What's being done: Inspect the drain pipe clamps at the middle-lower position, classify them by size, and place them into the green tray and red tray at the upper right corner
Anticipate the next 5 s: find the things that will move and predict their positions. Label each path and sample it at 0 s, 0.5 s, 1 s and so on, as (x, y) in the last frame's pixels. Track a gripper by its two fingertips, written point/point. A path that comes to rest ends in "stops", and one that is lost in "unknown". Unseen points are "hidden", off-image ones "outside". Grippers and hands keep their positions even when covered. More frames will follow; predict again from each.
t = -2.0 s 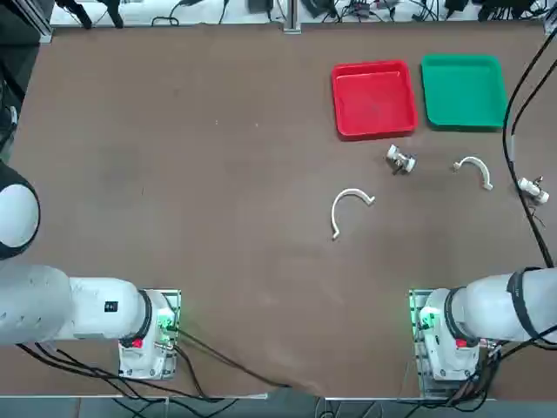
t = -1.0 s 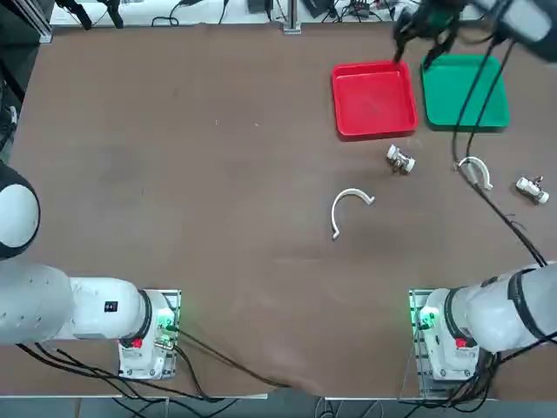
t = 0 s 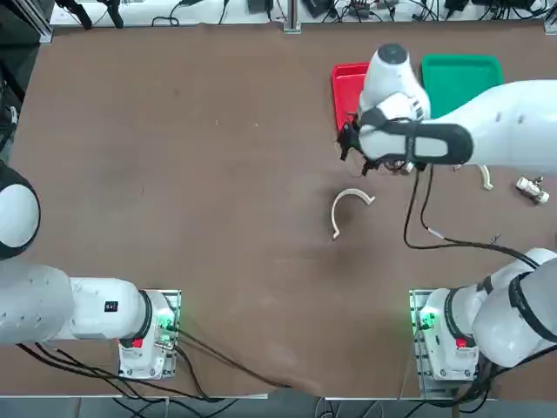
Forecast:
large white pipe clamp: (351, 211) (351, 211) (351, 211) (351, 211) (351, 197) (363, 154) (385, 112) (393, 104) (389, 111) (383, 106) (384, 106)
right gripper: (342, 159)/(363, 175) (334, 177)/(353, 195) (333, 186)/(349, 201) (333, 192)/(346, 203) (336, 182)/(342, 186) (348, 139)/(353, 143) (369, 99)/(375, 103) (378, 93)/(383, 96) (374, 101)/(379, 104) (368, 96)/(375, 99) (378, 88)/(398, 91)

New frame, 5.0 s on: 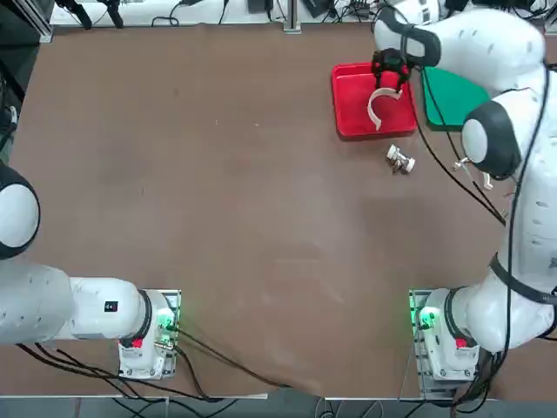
small white pipe clamp: (474, 172) (474, 172) (474, 172) (474, 172) (474, 172) (474, 172) (472, 173) (478, 168) (486, 134) (482, 93) (467, 97)
right gripper: (378, 88)/(398, 91) (419, 103)/(443, 101) (453, 135)/(471, 127) (471, 164)/(480, 151) (477, 171)/(485, 156) (474, 177)/(481, 160) (476, 172)/(480, 165) (481, 165)/(485, 159) (490, 130)/(493, 125) (487, 91)/(491, 84) (473, 94)/(475, 88)

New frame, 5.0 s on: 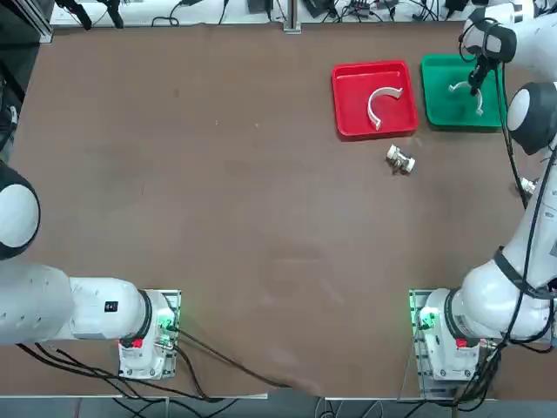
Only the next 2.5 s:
right gripper: (473, 94)/(475, 88) (469, 86)/(481, 74) (472, 54)/(491, 41) outside outside outside

